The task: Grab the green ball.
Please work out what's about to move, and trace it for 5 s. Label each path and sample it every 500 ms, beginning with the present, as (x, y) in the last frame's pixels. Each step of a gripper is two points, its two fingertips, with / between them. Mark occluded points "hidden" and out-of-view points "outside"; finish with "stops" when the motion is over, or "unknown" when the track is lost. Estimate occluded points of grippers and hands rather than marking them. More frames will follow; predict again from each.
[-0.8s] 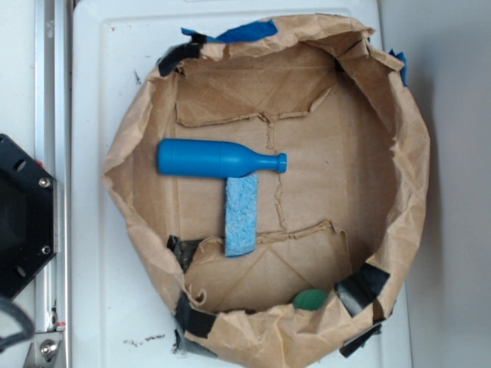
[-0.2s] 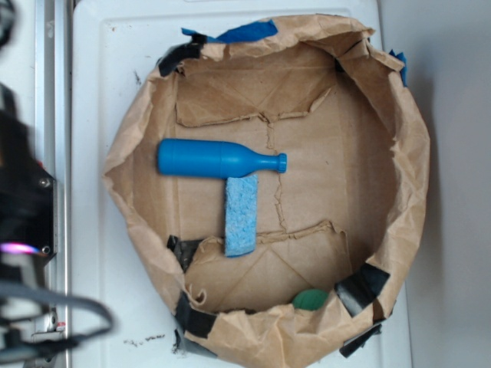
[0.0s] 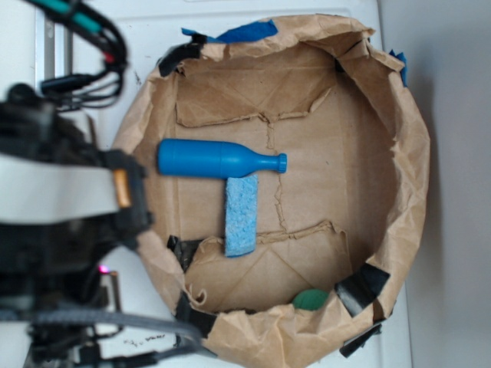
robot's right gripper: (91, 188)/(98, 305) (207, 166)/(197, 272) (299, 153)/(251, 236) (316, 185)/(260, 245) (318, 198)/(263, 246) (317, 252)/(256, 294) (313, 253)/(255, 297) (313, 253)/(255, 297) (314, 267)/(257, 306) (331, 283)/(274, 321) (340, 308)/(279, 343)

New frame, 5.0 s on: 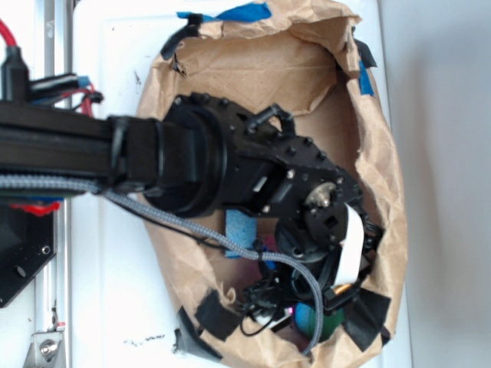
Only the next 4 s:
green ball: (318, 317) (321, 319) hidden hidden hidden hidden (302, 268) (275, 224) (259, 199)
robot's right gripper: (340, 308)/(279, 343) (346, 323)/(286, 358) (335, 341)/outside (324, 348)/(281, 366) (321, 344)/(279, 364) (327, 320)/(287, 350) (304, 272)/(269, 312) (260, 222)/(248, 277) (265, 207)/(261, 265)

